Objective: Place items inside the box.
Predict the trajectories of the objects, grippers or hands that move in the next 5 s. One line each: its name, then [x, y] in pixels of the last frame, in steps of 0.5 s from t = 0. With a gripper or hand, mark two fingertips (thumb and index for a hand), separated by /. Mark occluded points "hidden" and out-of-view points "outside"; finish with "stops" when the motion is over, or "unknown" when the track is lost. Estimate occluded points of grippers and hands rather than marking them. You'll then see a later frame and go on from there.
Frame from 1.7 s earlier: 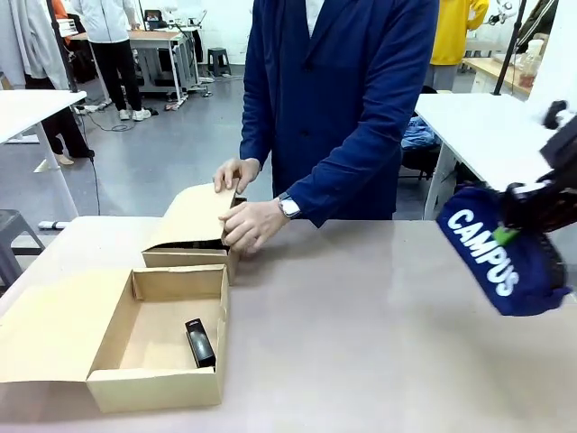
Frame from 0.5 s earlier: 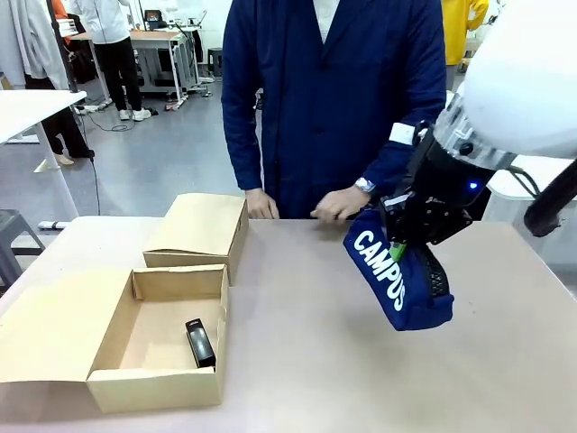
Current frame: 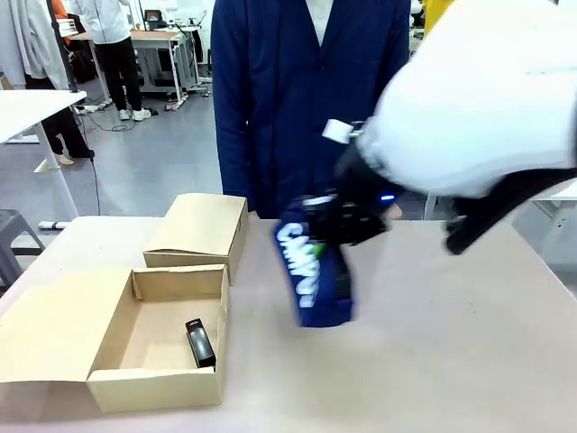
navy CAMPUS pencil case: [315, 265] [265, 283] [215, 301] [167, 321] [169, 313] [171, 313] [176, 317] [180, 321] stops
hand on the left: [260, 228]/[252, 238] outside outside outside outside outside outside outside outside outside [294, 236]/[286, 248]
hand on the right: [378, 224]/[383, 234] outside outside outside outside outside outside outside outside outside [406, 232]/[409, 244]
robot's right gripper: [315, 255]/[310, 254] [221, 309]/[216, 308] [228, 297]/[223, 297] [168, 299]/[162, 299] [167, 296]/[162, 295] [172, 300]/[167, 300] [181, 320]/[177, 320] [201, 319]/[160, 315] [195, 309]/[148, 303] [201, 293]/[147, 280] [270, 204]/[231, 157]

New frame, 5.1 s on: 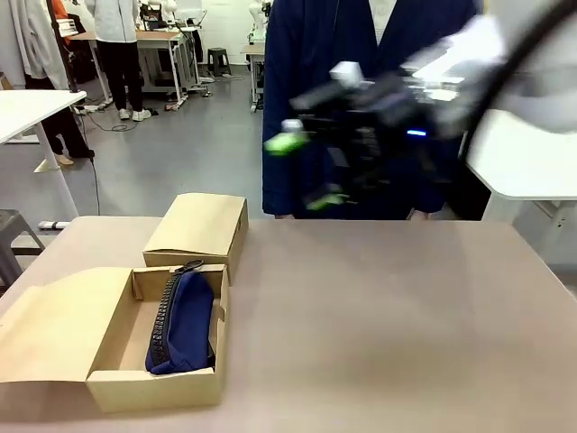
hand on the left: [294, 236]/[286, 248] [293, 235]/[285, 247] [294, 235]/[286, 247] [292, 236]/[284, 248] [286, 236]/[278, 248] [279, 235]/[271, 247] [277, 235]/[269, 246] stops
hand on the right: [406, 232]/[409, 244] [405, 234]/[409, 247] [407, 235]/[410, 248] [406, 236]/[410, 249] [402, 236]/[405, 249] [395, 236]/[398, 249] [390, 235]/[394, 247] [387, 233]/[390, 245] stops
robot's left gripper: outside outside outside outside outside [76, 212]/[95, 214] outside/[21, 210] [5, 260]/[33, 217] outside/[23, 253] outside outside
robot's right gripper: [318, 208]/[289, 156] [468, 296]/[452, 259] [470, 311]/[450, 284] [477, 309]/[459, 279] stops

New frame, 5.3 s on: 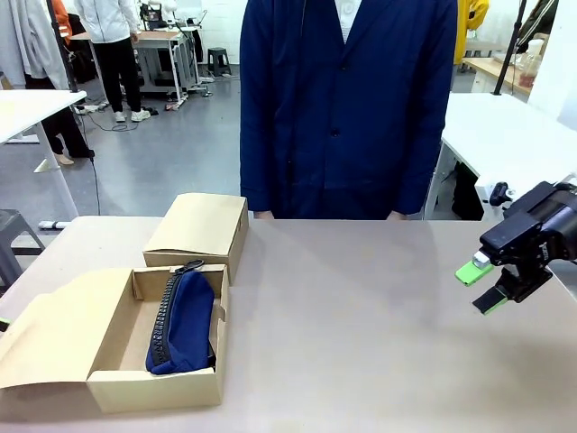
cardboard box with hinged lid: [124, 336] [125, 336] [123, 334] [122, 333] [120, 330] [118, 323] [123, 314] [150, 322] [161, 330] stops
hand on the right: [384, 233]/[388, 245] [383, 232]/[387, 244] [382, 232]/[386, 244] [382, 231]/[386, 243] [380, 230]/[385, 242] [378, 228]/[383, 240] [375, 225]/[380, 238] [374, 224]/[379, 237] [376, 224]/[381, 237] stops
robot's left gripper: outside outside/[15, 332] outside/[0, 325] outside/[9, 329] [8, 350]/[39, 312] [19, 300]/[45, 262] [19, 279]/[46, 234] [121, 276]/[138, 234] [191, 316]/[209, 274] [194, 324]/[212, 283] [145, 286]/[168, 248]

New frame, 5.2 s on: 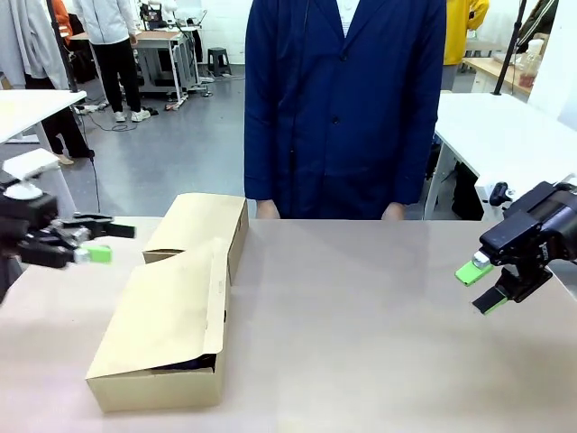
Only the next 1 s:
robot's left gripper: [107, 253]/[130, 230] [40, 252]/[86, 270] [40, 248]/[86, 266]

